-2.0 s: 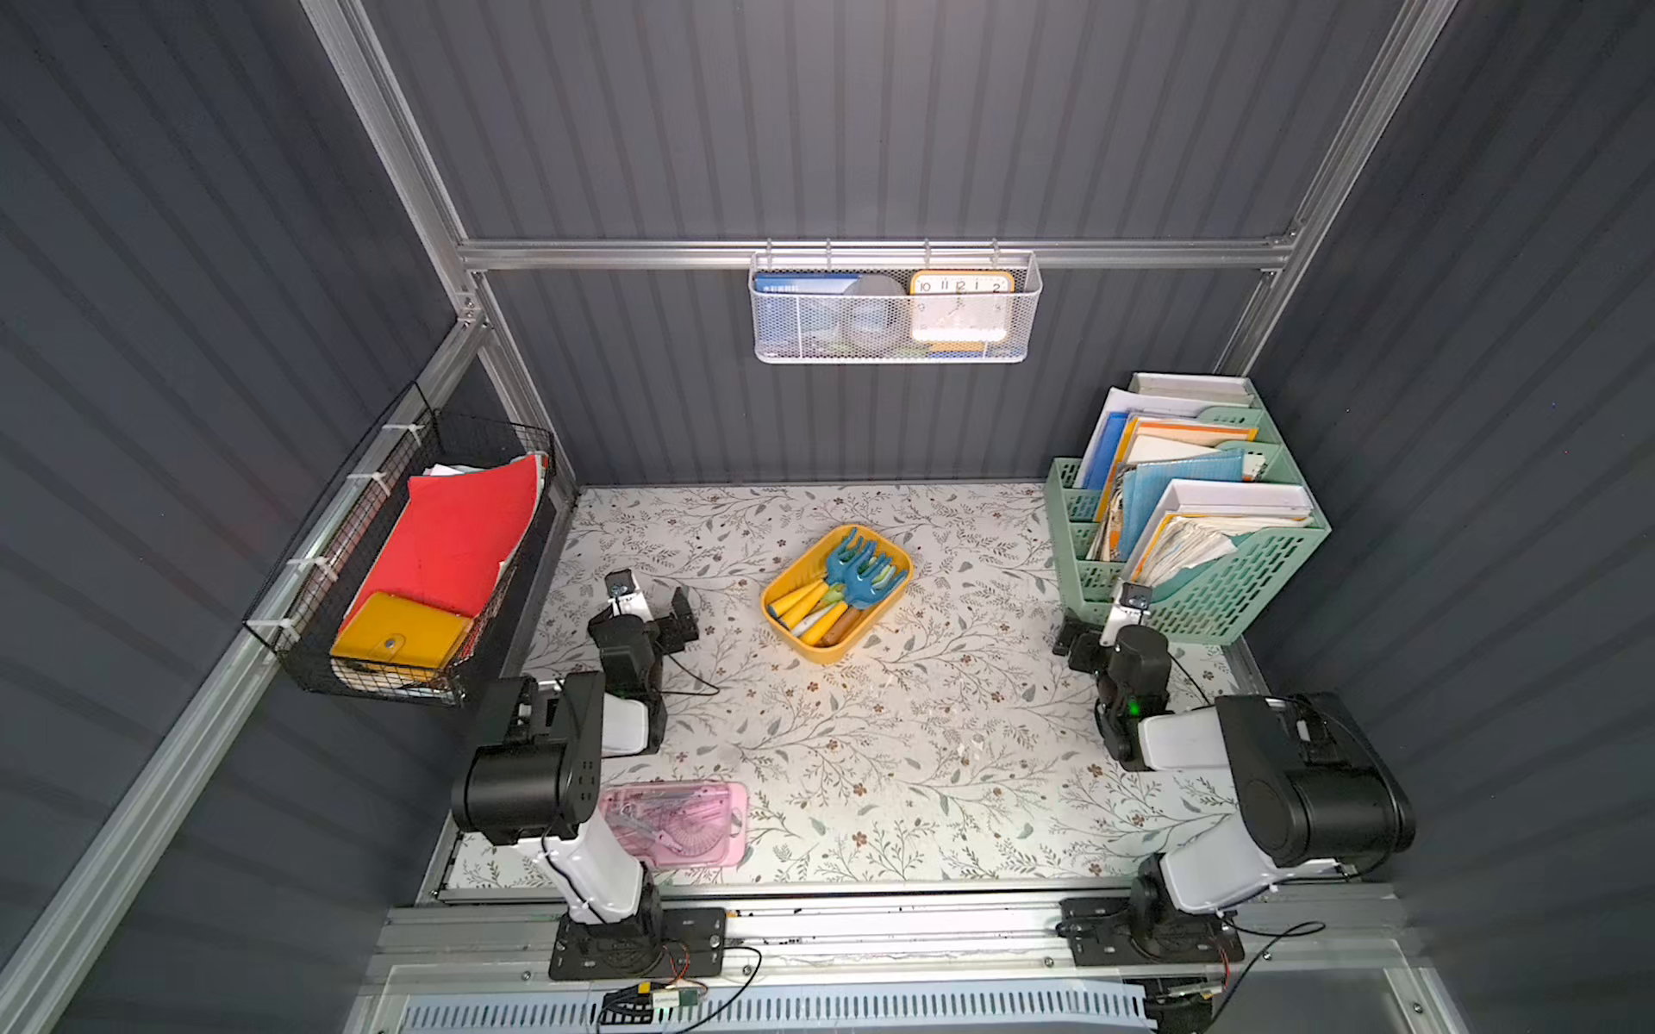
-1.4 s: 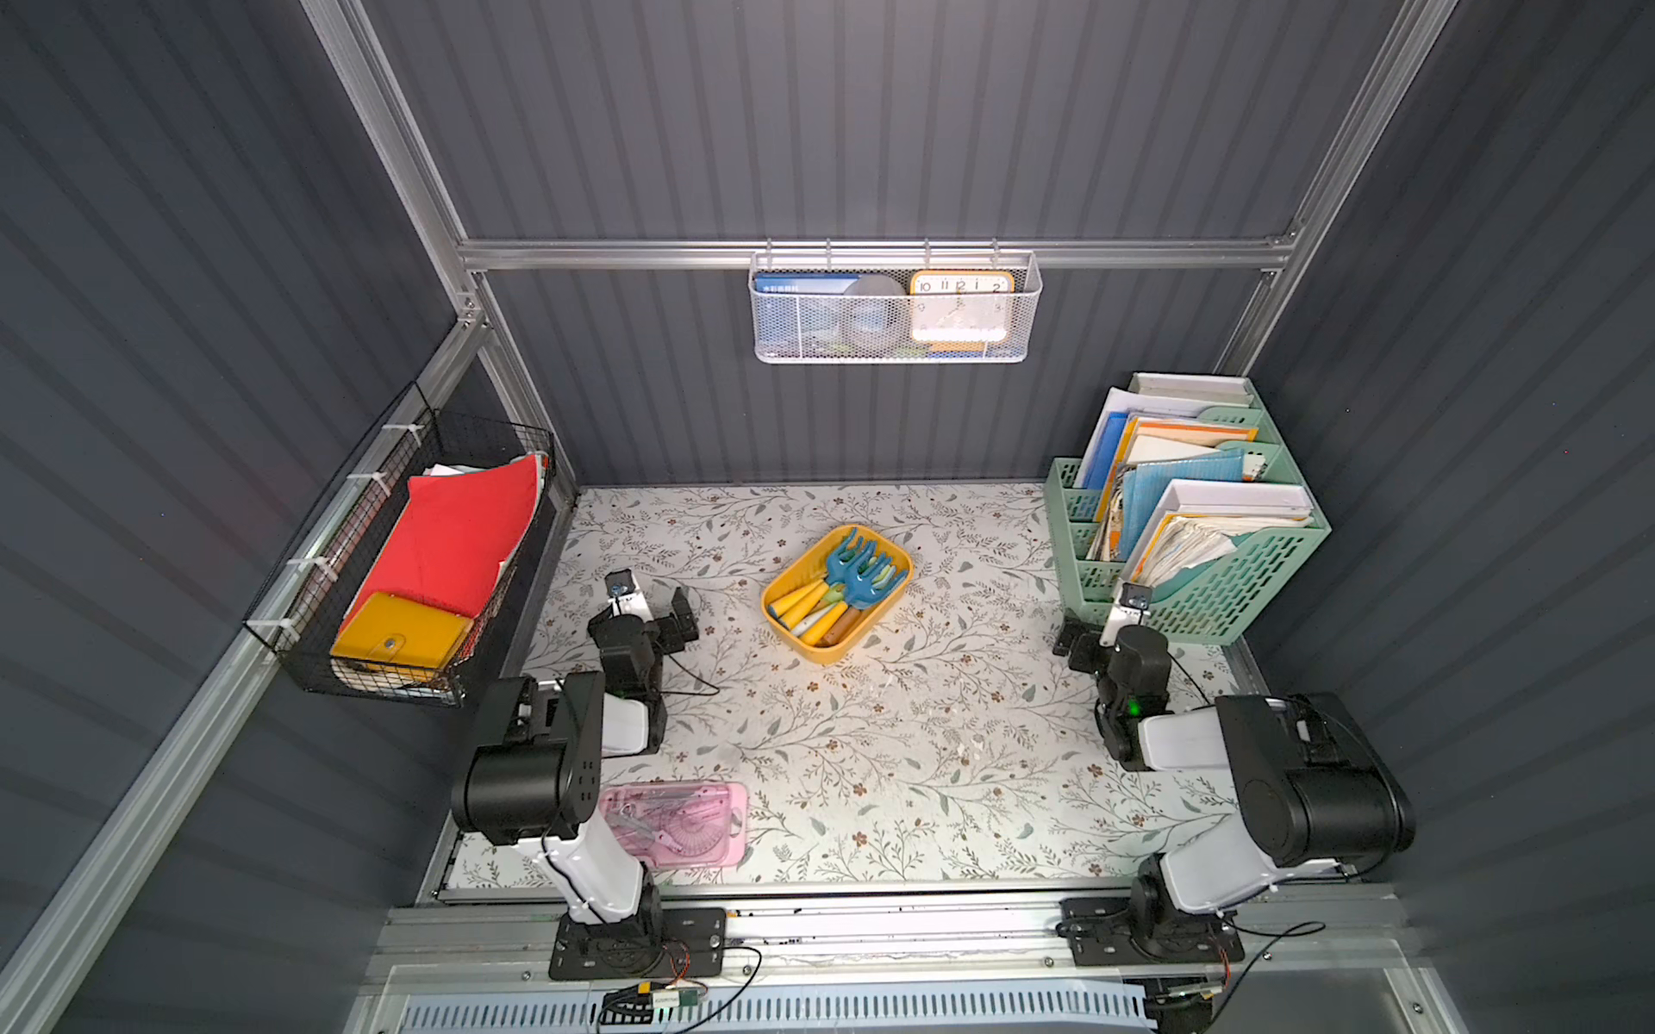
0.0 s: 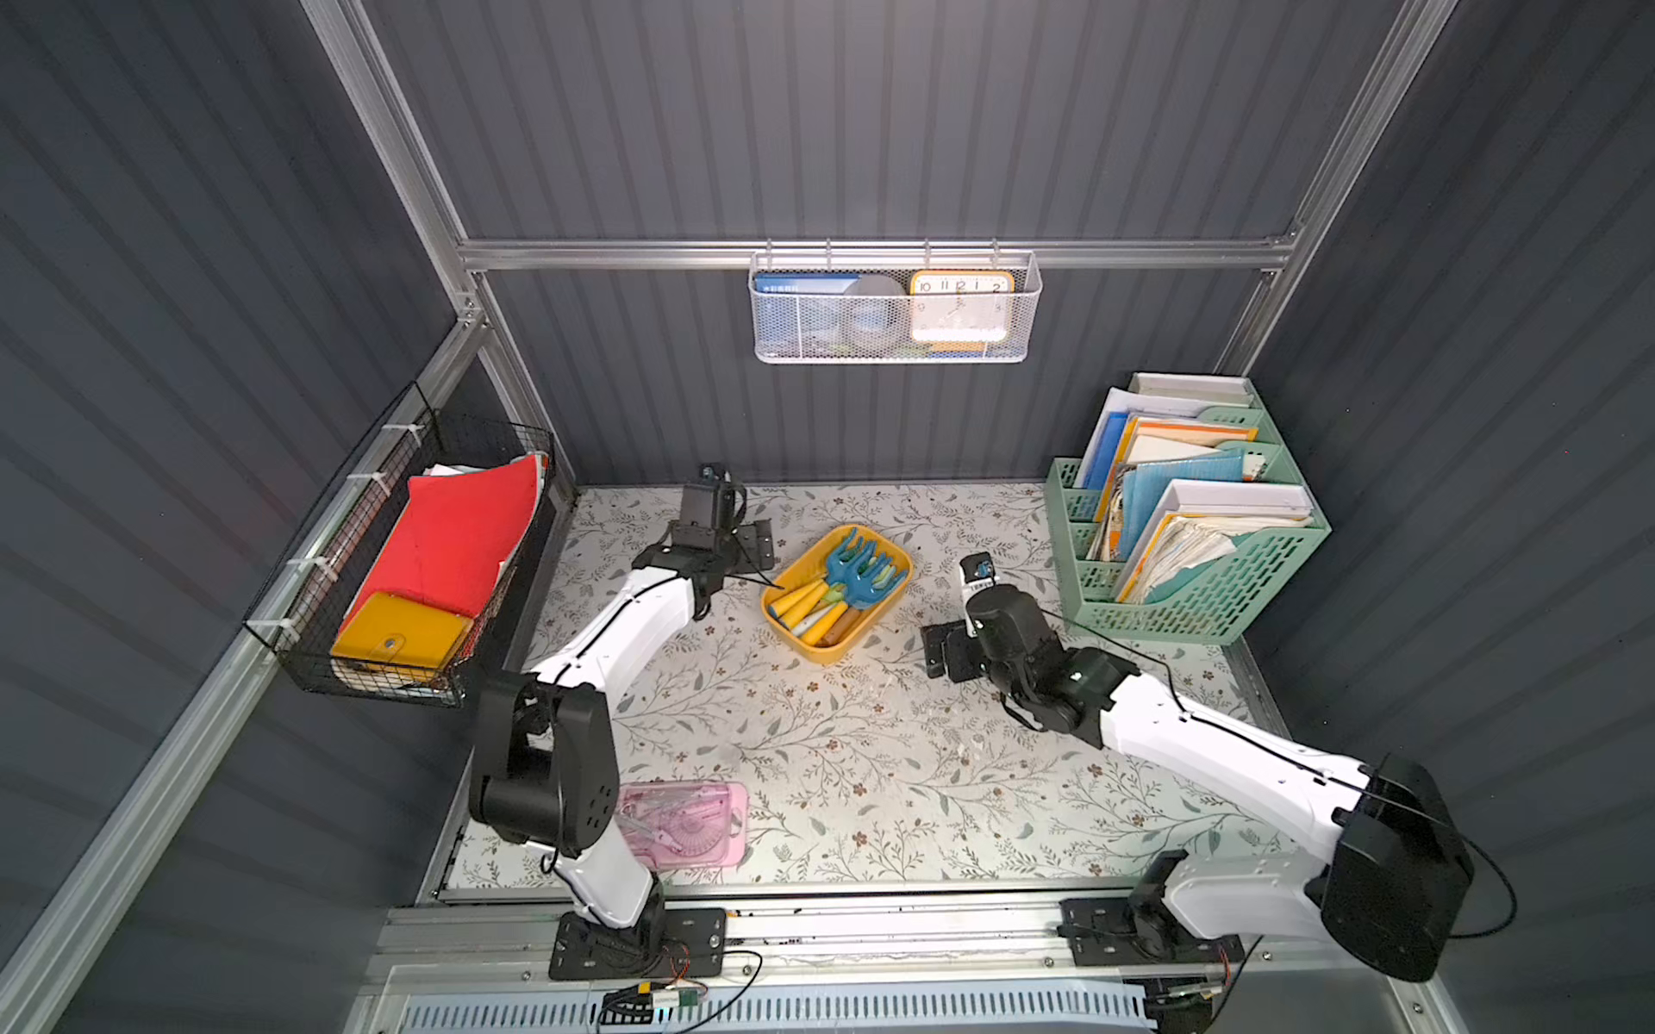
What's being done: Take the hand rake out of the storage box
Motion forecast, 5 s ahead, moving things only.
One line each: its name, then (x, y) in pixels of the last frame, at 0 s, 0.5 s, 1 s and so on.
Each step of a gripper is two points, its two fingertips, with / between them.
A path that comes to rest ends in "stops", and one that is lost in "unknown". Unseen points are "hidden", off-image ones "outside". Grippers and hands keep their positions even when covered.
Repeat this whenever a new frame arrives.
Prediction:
left gripper: (771, 525)/(771, 561) (794, 554)/(785, 571) (818, 583)/(799, 580) (831, 595)/(807, 585) (834, 596)/(809, 586) (835, 595)/(809, 585) (833, 591)/(807, 581) (833, 601)/(807, 590) (833, 606)/(811, 596) (835, 608)/(817, 598) (830, 593)/(814, 585)

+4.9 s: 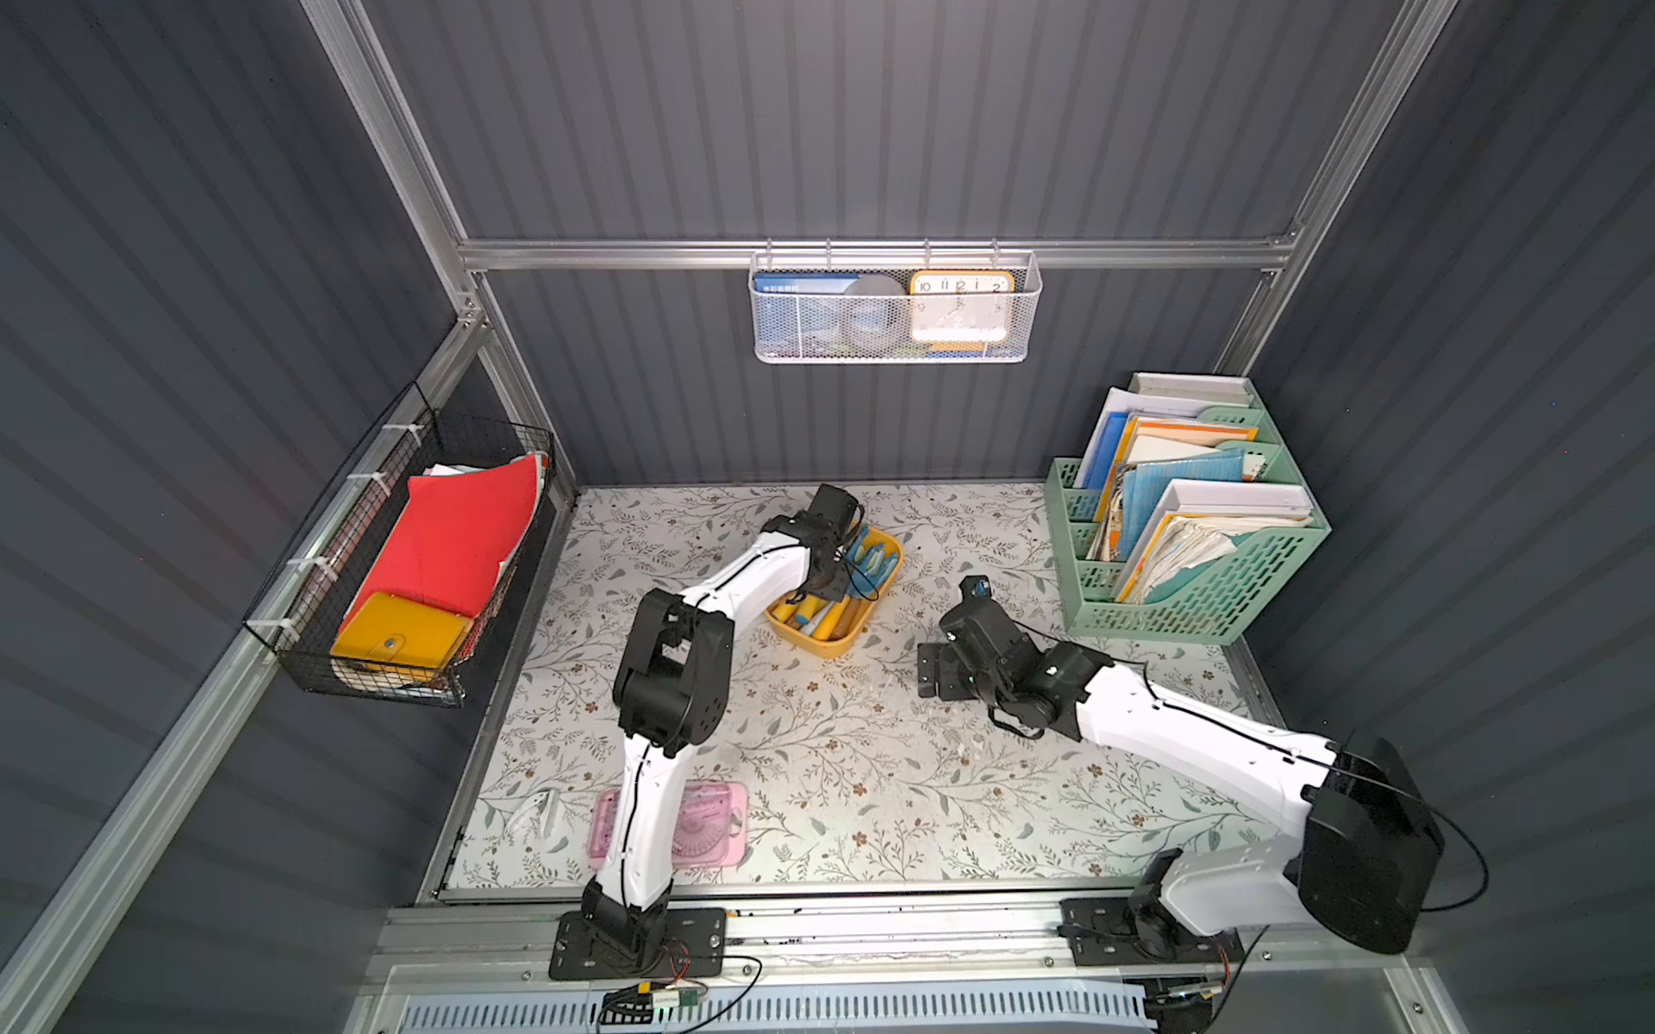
blue hand rake with yellow handle: (827, 574) (825, 543) (909, 590) (954, 632) (948, 658) stops
left gripper: (830, 597)/(815, 589) (827, 566)/(812, 558) (912, 620)/(895, 614) (960, 663)/(941, 659) (959, 687)/(941, 684) (960, 692)/(940, 689) (963, 687)/(931, 684) (944, 657)/(908, 653) (887, 613)/(854, 604) (864, 608)/(833, 598) (861, 619)/(833, 609)
right gripper: (918, 646)/(918, 695) (941, 633)/(939, 685) (1004, 637)/(994, 687) (1036, 641)/(1023, 690) (1031, 645)/(1018, 696) (1026, 649)/(1013, 698) (1023, 651)/(1012, 700) (1020, 651)/(1009, 701) (1015, 655)/(1005, 704) stops

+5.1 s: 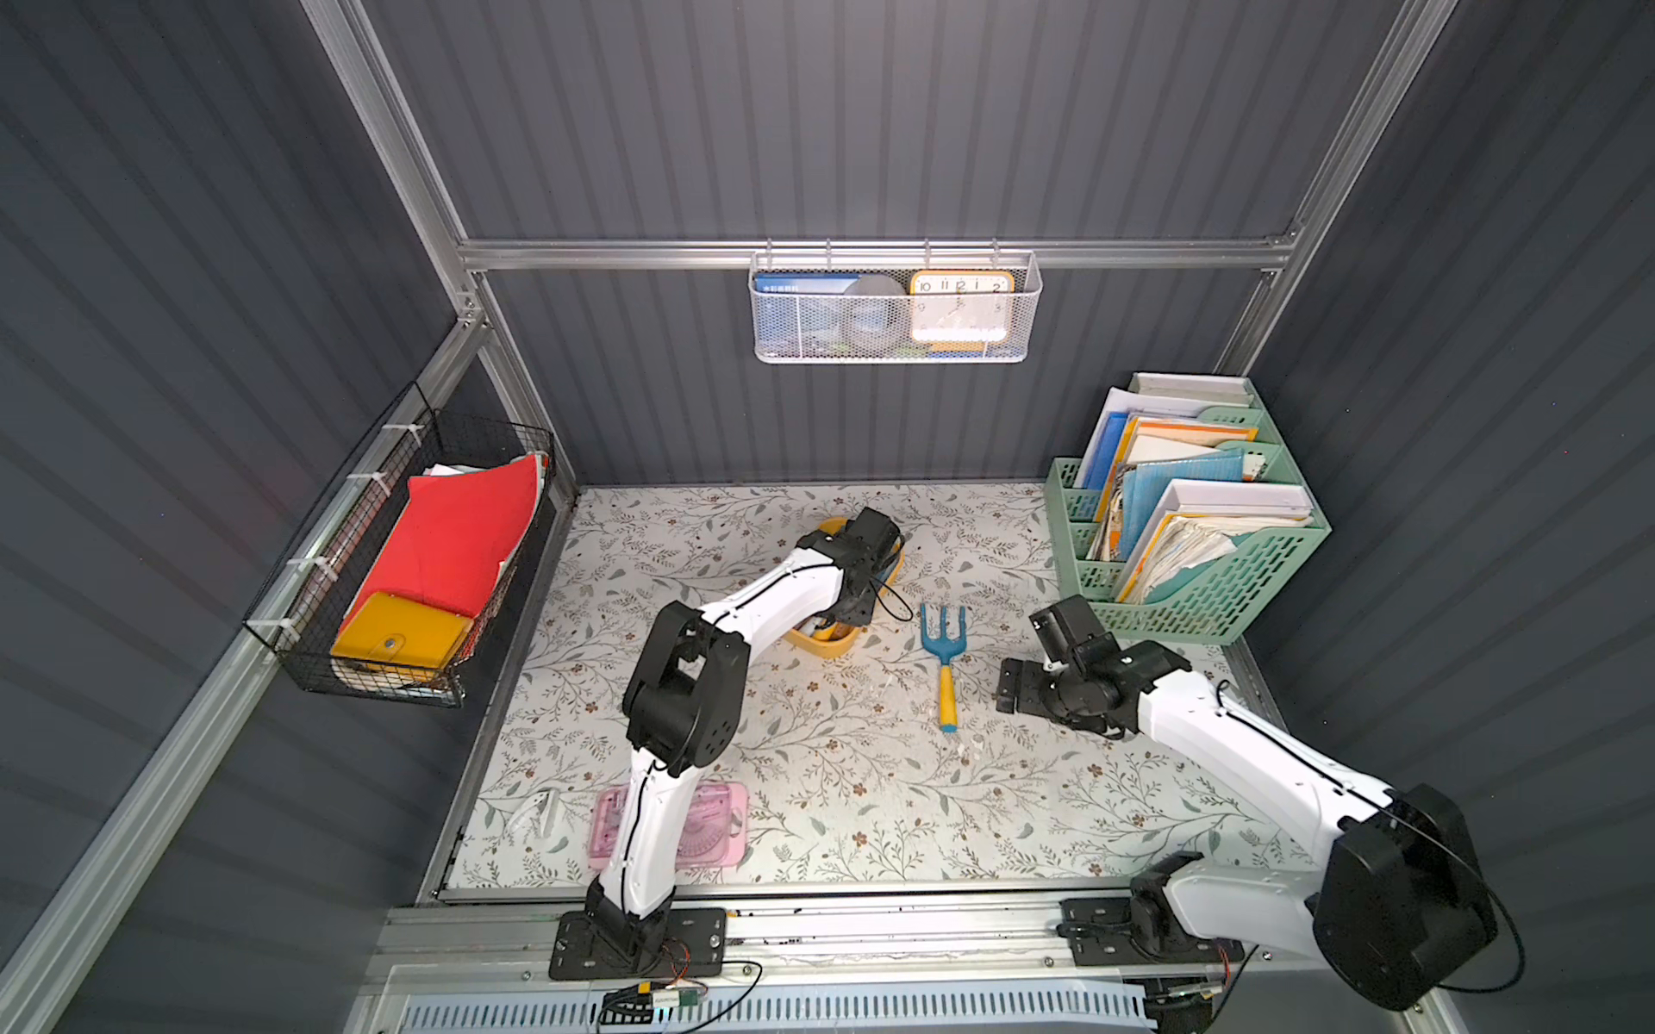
blue hand rake with yellow handle: (853, 589) (853, 589) (853, 589) (853, 583) (860, 559) (919, 559) (972, 592) (1002, 645) (1005, 653) stops
left gripper: (861, 620)/(833, 610) (856, 626)/(833, 615) (851, 623)/(835, 615) (853, 614)/(837, 609) (860, 592)/(844, 587) (917, 599)/(901, 594) (974, 633)/(956, 628) (1007, 678)/(989, 676) (1014, 683)/(996, 683) stops
right gripper: (1003, 659)/(996, 711) (1001, 659)/(993, 708) (998, 654)/(990, 706) (998, 654)/(990, 706) (1004, 652)/(997, 704) (1033, 645)/(1021, 695) (1049, 644)/(1036, 693) (1066, 634)/(1050, 683) stops

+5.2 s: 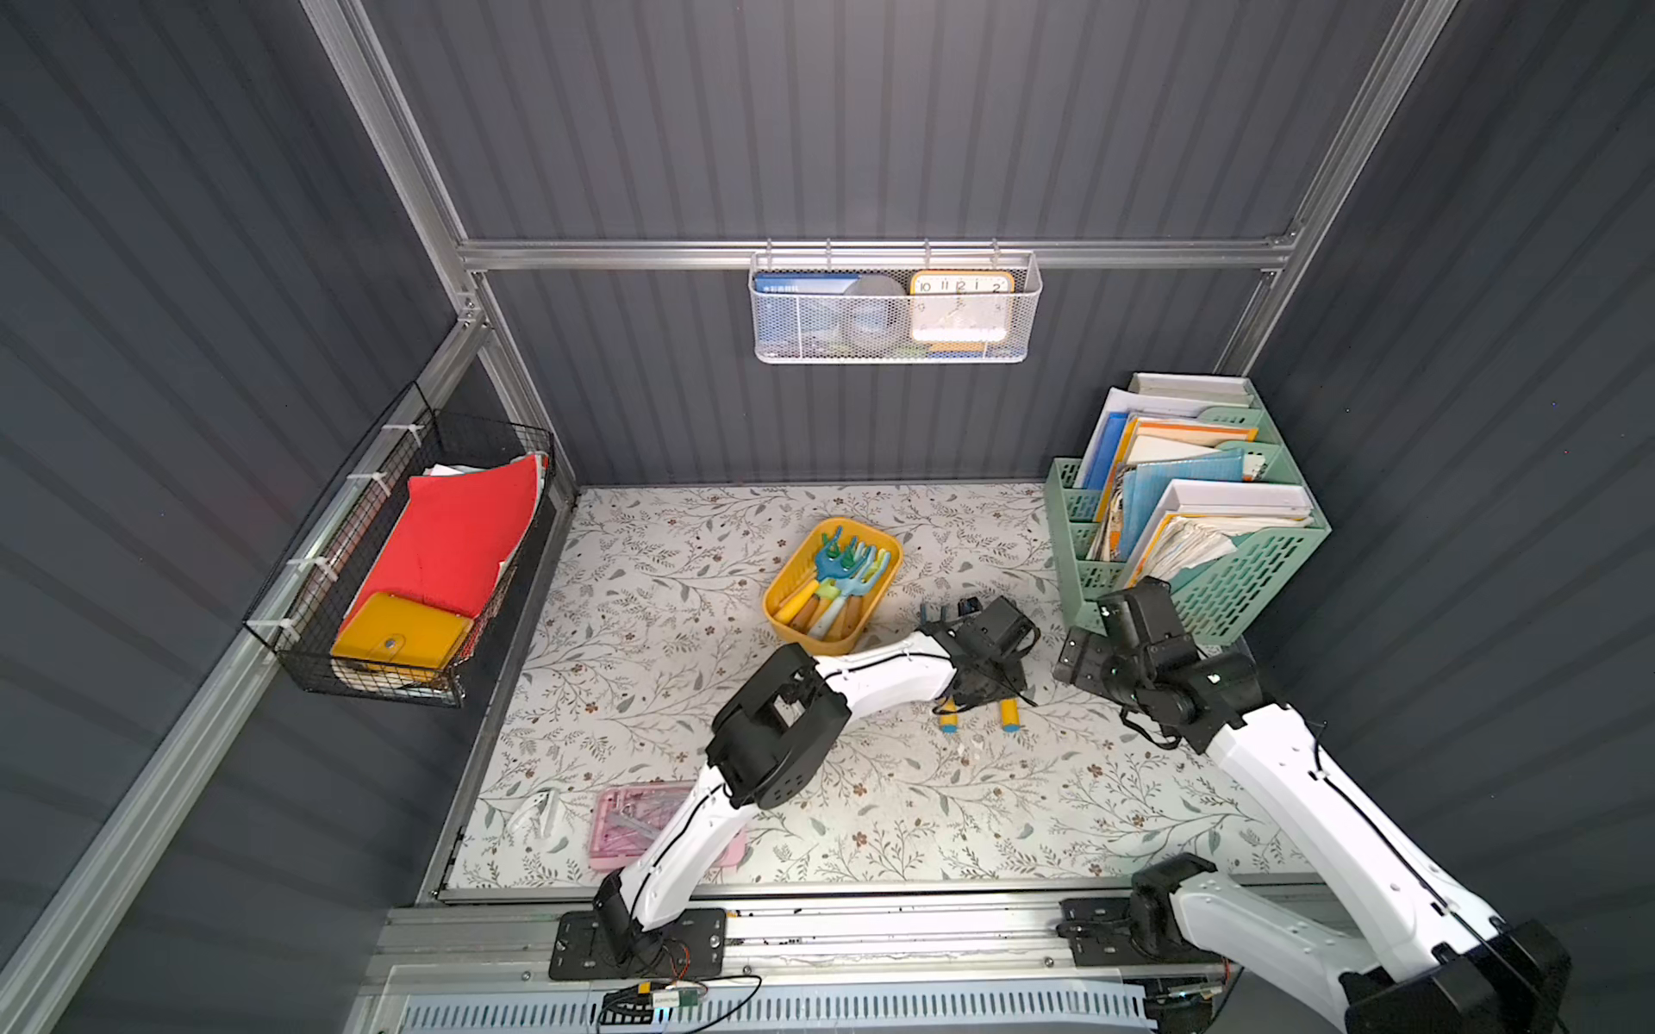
yellow storage box: (833, 584) (833, 584) (833, 584) (834, 587) (834, 589) (827, 586) (809, 581) (780, 580) (763, 582) stops
light blue hand rake: (843, 589) (843, 589) (843, 589) (843, 591) (843, 592) (837, 588) (821, 582) (792, 579) (773, 579) stops
left gripper: (1021, 690)/(985, 690) (1005, 662)/(968, 659) (988, 633)/(952, 628) (892, 597)/(860, 591) (837, 600)/(807, 592) (821, 600)/(793, 593) (805, 602)/(777, 598) (778, 609)/(750, 607) stops
right gripper: (1071, 628)/(1052, 677) (1067, 627)/(1050, 676) (1063, 626)/(1047, 675) (1029, 630)/(1017, 680) (1002, 632)/(993, 684) (996, 633)/(988, 685) (990, 633)/(984, 685) (981, 633)/(976, 686) stops

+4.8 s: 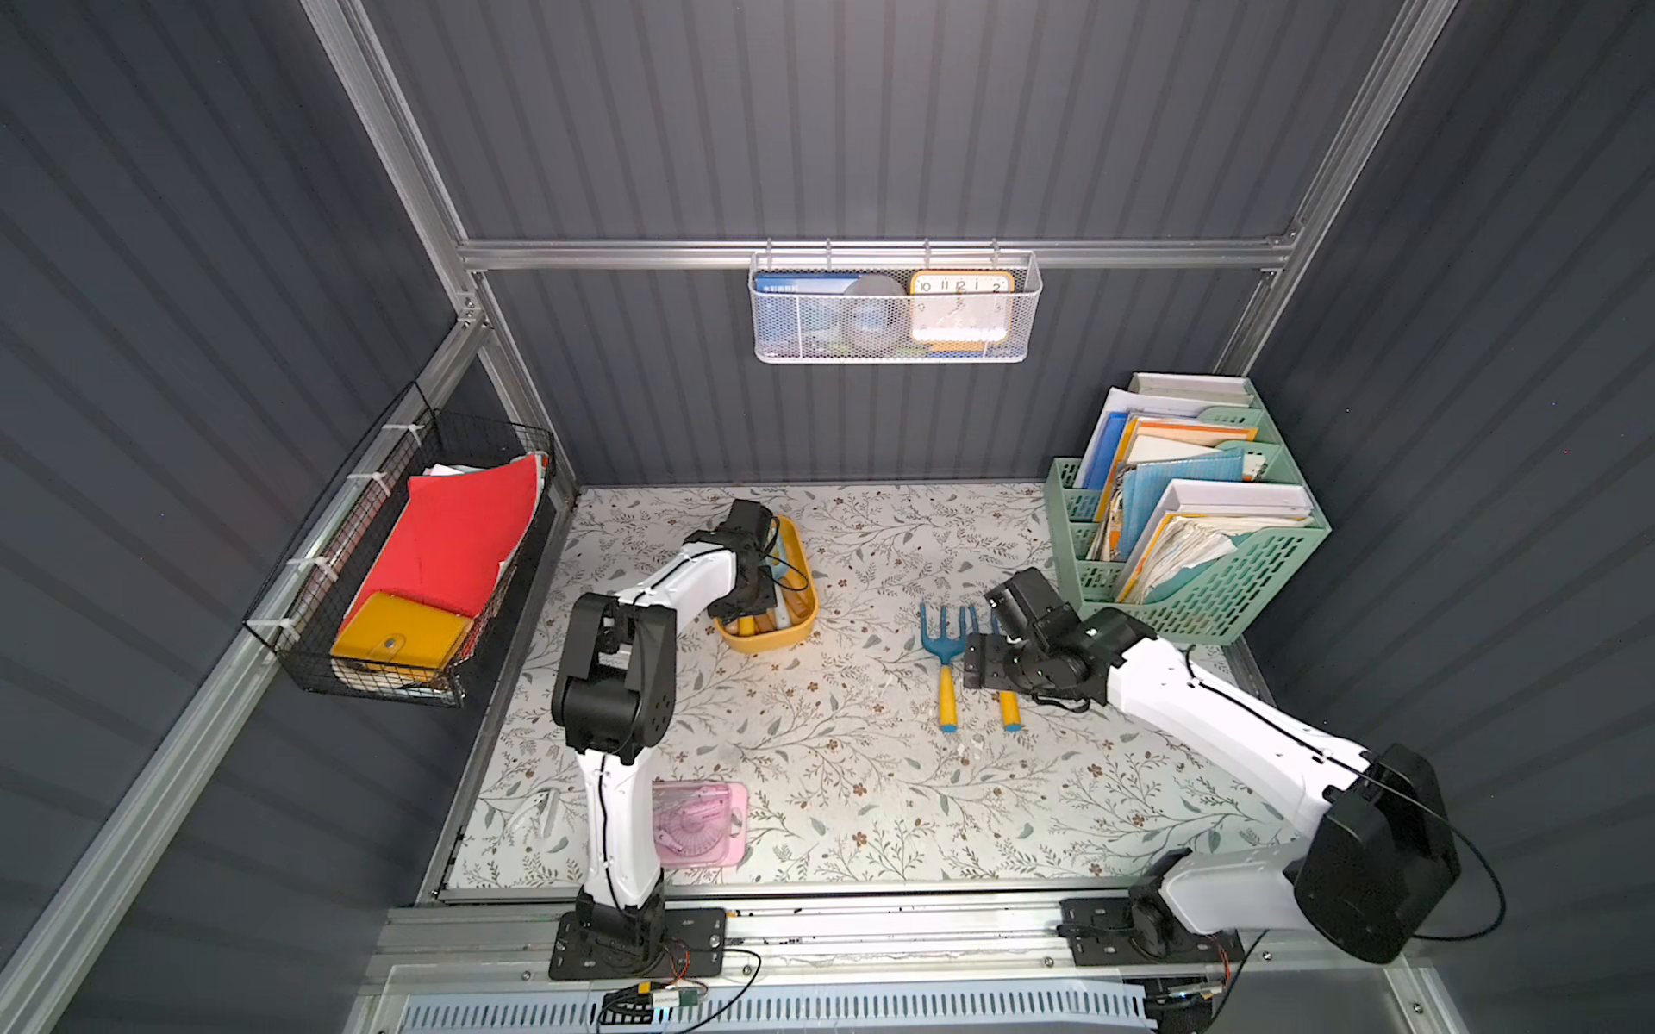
light blue hand rake: (773, 579) (776, 576) (776, 576) (776, 576) (776, 577) (776, 578) (778, 574) (776, 550) (836, 575) (877, 642) (884, 664)
left gripper: (765, 613)/(737, 613) (768, 602)/(740, 605) (773, 576)/(742, 582) (785, 588)/(754, 593) (791, 595)/(766, 600) (789, 597)/(769, 600) (789, 584)/(771, 587) (789, 555)/(771, 558) (847, 589)/(829, 590) (887, 652)/(869, 652) (894, 679)/(876, 679)

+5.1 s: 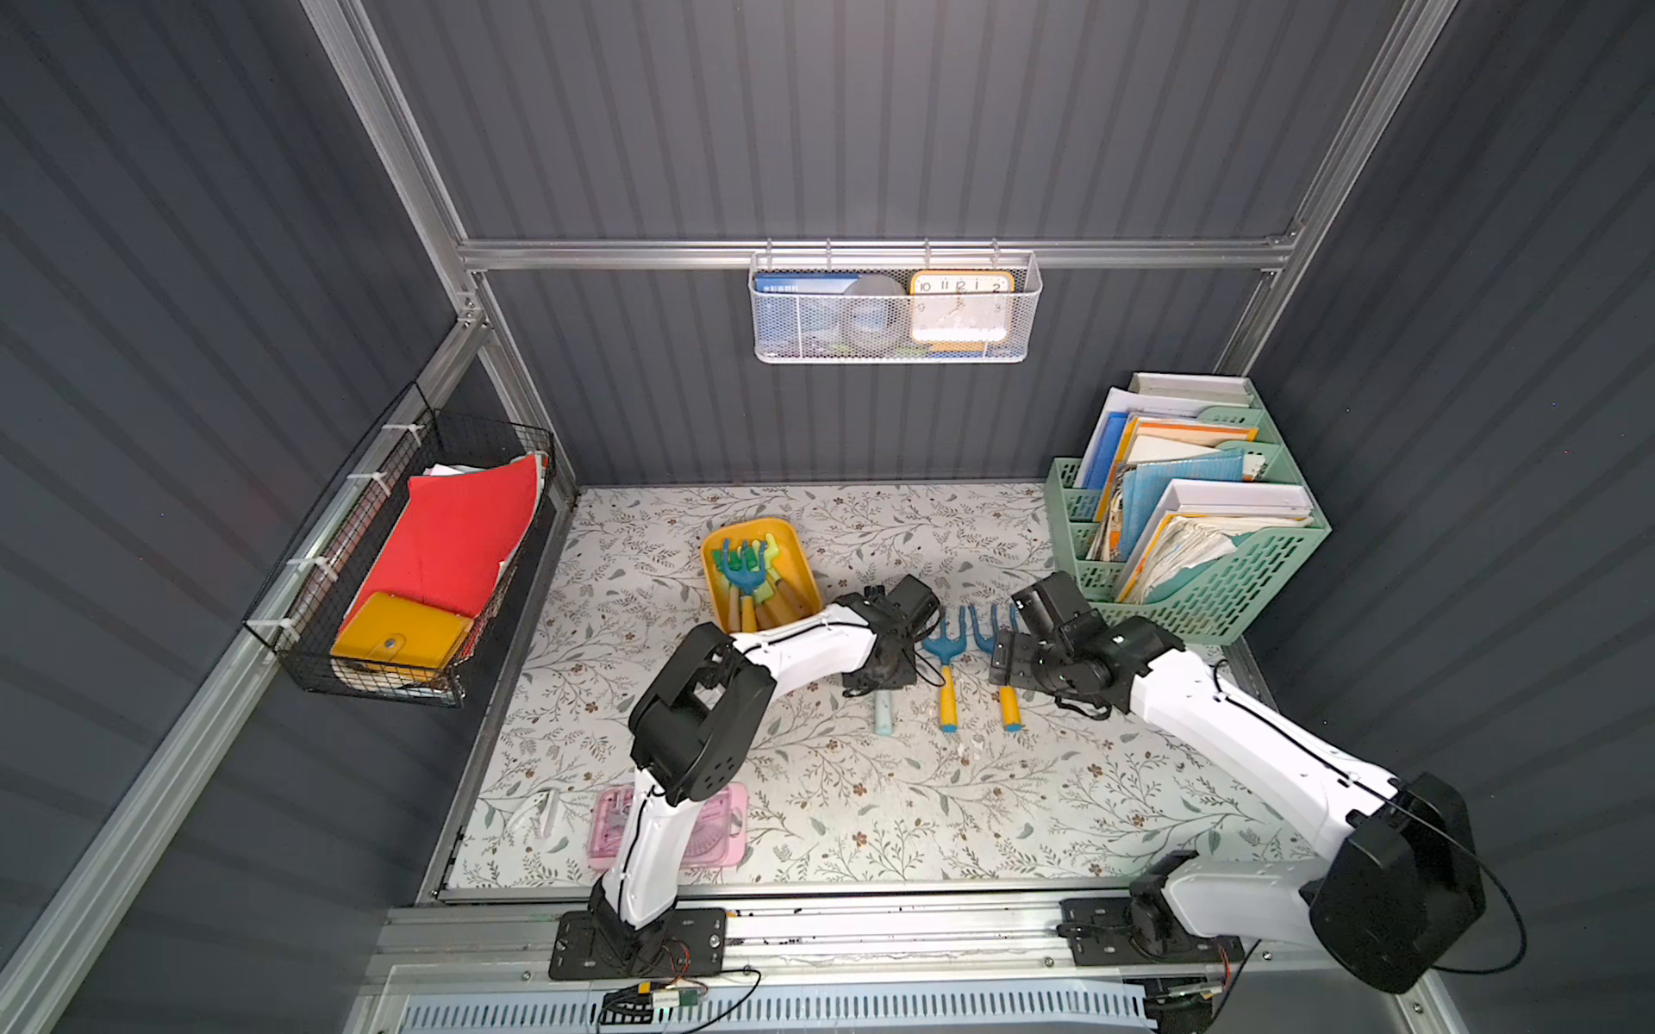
yellow storage box: (763, 587) (763, 587) (763, 587) (763, 587) (763, 587) (763, 587) (760, 588) (745, 598) (717, 619) (690, 634) (683, 638)
left gripper: (895, 682)/(877, 682) (902, 680)/(884, 680) (910, 677)/(879, 677) (913, 676)/(879, 676) (905, 657)/(869, 658) (853, 591)/(820, 594) (826, 576)/(797, 582) (809, 595)/(784, 601) (782, 621)/(758, 627) (754, 634)/(731, 642) (745, 638)/(721, 646)
right gripper: (998, 631)/(990, 682) (996, 631)/(988, 685) (996, 633)/(988, 685) (996, 633)/(988, 686) (995, 634)/(987, 688) (992, 637)/(985, 691) (986, 641)/(981, 694) (979, 643)/(974, 696) (970, 646)/(966, 698) stops

